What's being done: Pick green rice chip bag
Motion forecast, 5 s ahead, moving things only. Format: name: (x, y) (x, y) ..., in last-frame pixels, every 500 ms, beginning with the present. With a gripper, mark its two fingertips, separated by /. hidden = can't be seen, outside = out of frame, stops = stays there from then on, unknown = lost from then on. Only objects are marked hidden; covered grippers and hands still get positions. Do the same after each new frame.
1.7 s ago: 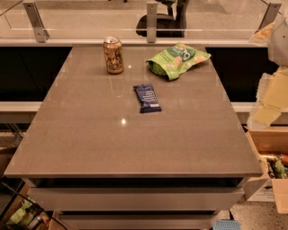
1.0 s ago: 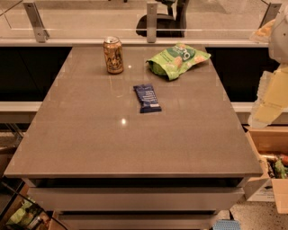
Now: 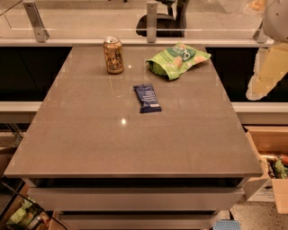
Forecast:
robot gripper: (244, 10)/(250, 97) (237, 4)/(245, 88) (228, 3)/(241, 84) (222, 2)/(238, 82) (212, 2)/(233, 76) (201, 0)/(226, 69) (191, 2)/(219, 65) (180, 6)/(211, 62) (173, 11)/(204, 63) (168, 16)/(199, 65) (162, 23)/(192, 68)

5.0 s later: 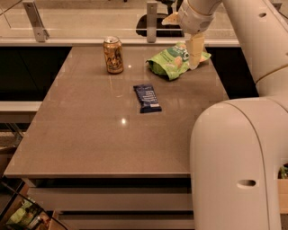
robot gripper: (162, 23)/(192, 68) (159, 26)/(189, 70) (156, 30)/(187, 72) (154, 35)/(185, 75) (154, 39)/(185, 77) (154, 42)/(185, 78) (153, 46)/(184, 80) (150, 49)/(183, 81) (151, 53)/(181, 81) (153, 57)/(178, 80) (154, 58)/(177, 79)

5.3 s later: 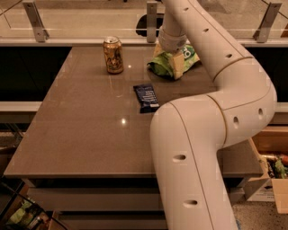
green rice chip bag: (176, 61) (176, 61) (176, 61) (176, 59) (176, 54) (174, 53) (174, 50) (177, 46) (181, 43) (185, 39) (183, 33)
robot gripper: (154, 58)/(177, 79) (154, 58)/(177, 79) (154, 58)/(177, 79) (155, 56)/(176, 76) (156, 49)/(175, 67) (155, 47)/(173, 66) (156, 44)/(174, 63) (157, 40)/(177, 60) (160, 36)/(182, 57) (162, 33)/(187, 54) (161, 27)/(186, 48)

